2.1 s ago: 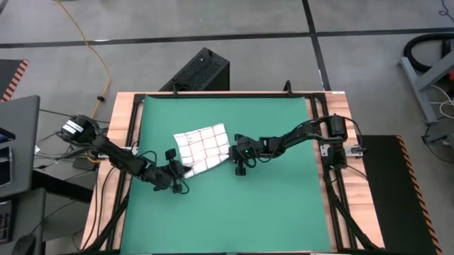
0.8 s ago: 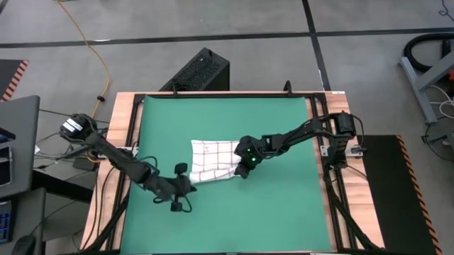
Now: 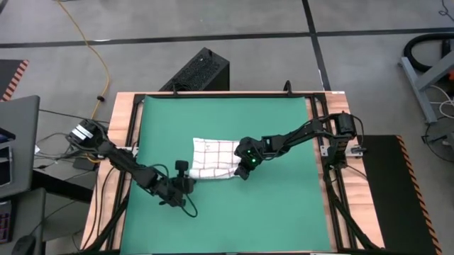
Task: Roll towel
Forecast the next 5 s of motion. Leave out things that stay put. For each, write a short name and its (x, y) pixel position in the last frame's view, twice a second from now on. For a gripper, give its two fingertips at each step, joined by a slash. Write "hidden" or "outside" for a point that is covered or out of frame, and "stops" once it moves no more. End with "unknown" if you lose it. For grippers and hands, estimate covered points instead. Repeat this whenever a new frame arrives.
white checked towel: (216, 159) (218, 157) (219, 156) (219, 155) (219, 154) (219, 151) stops
robot's left gripper: (197, 181)/(197, 181) (199, 171)/(199, 171) (203, 164)/(203, 164) (201, 159)/(201, 159) (197, 159)/(197, 159) (197, 159)/(197, 159) (198, 160)/(198, 160) (198, 160)/(198, 160) (198, 160)/(198, 160) (199, 156)/(199, 156) (203, 155)/(203, 155)
robot's right gripper: (236, 176)/(237, 175) (236, 176)/(236, 175) (236, 176)/(236, 175) (236, 174)/(236, 173) (233, 172)/(234, 171) (235, 169)/(237, 163) (230, 166)/(231, 161) (230, 164)/(230, 163) stops

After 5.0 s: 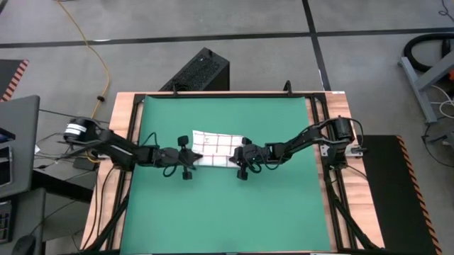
robot's left gripper: (203, 155)/(203, 155) (200, 154)/(200, 154) (200, 156)/(200, 156) (200, 156)/(200, 156) (200, 156)/(200, 156) (199, 156)/(199, 156) (200, 159)/(200, 159) (200, 167)/(200, 167) (204, 175)/(204, 175) (199, 170)/(199, 170) (199, 170)/(199, 170)

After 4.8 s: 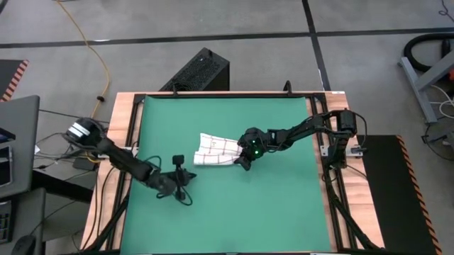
robot's left gripper: (197, 175)/(197, 175) (204, 165)/(204, 165) (206, 155)/(206, 155) (206, 151)/(206, 151) (206, 152)/(206, 152) (206, 157)/(206, 157) (205, 167)/(205, 167) (204, 172)/(204, 172) (191, 172)/(191, 172) (198, 172)/(198, 172) (207, 174)/(207, 174)

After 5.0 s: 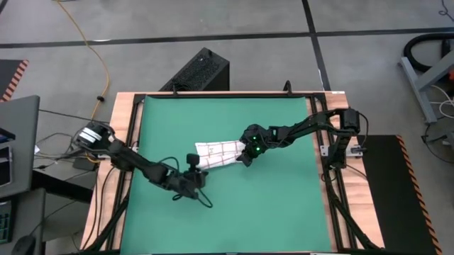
robot's left gripper: (208, 174)/(208, 174) (210, 158)/(210, 158) (208, 147)/(208, 147) (205, 136)/(205, 136) (198, 139)/(198, 139) (205, 151)/(205, 151) (209, 147)/(209, 147) (205, 149)/(205, 149) stops
robot's right gripper: (240, 161)/(241, 159) (240, 162)/(241, 161) (240, 163)/(241, 161) (240, 164)/(241, 162) (240, 164)/(241, 161) (240, 163)/(241, 161) (240, 163)/(241, 161) (239, 163)/(240, 160) (238, 159)/(239, 153) (240, 145)/(241, 137) (239, 156)/(237, 147)

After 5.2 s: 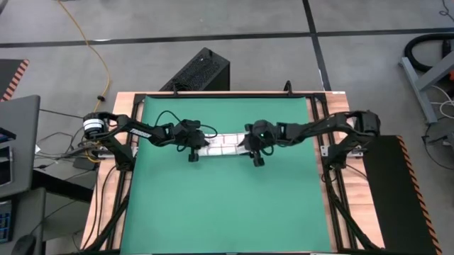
robot's left gripper: (204, 147)/(204, 147) (204, 147)/(204, 147) (199, 140)/(199, 140) (207, 152)/(207, 152) (203, 145)/(203, 145) (201, 144)/(201, 144) (199, 144)/(199, 144) (199, 144)/(199, 144) (199, 146)/(199, 146) (201, 157)/(201, 157) (201, 161)/(201, 161)
robot's right gripper: (238, 155)/(236, 147) (238, 149)/(238, 142) (240, 150)/(240, 143) (239, 150)/(239, 143) (239, 148)/(239, 139) (238, 155)/(235, 144) (240, 147)/(238, 137) (239, 145)/(237, 136) (242, 143)/(241, 142) (239, 143)/(239, 142) (239, 147)/(238, 146)

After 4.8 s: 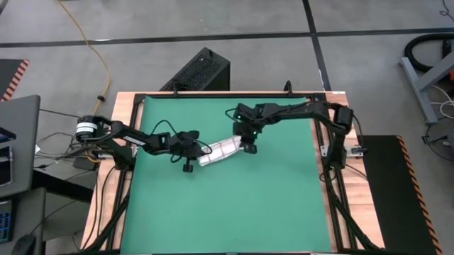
robot's left gripper: (201, 159)/(201, 159) (201, 162)/(201, 162) (198, 163)/(198, 163) (196, 160)/(196, 160) (207, 162)/(207, 162) (206, 150)/(206, 150) (207, 143)/(207, 143) (208, 146)/(208, 146) (207, 140)/(207, 140) (208, 146)/(208, 146) (207, 140)/(207, 140)

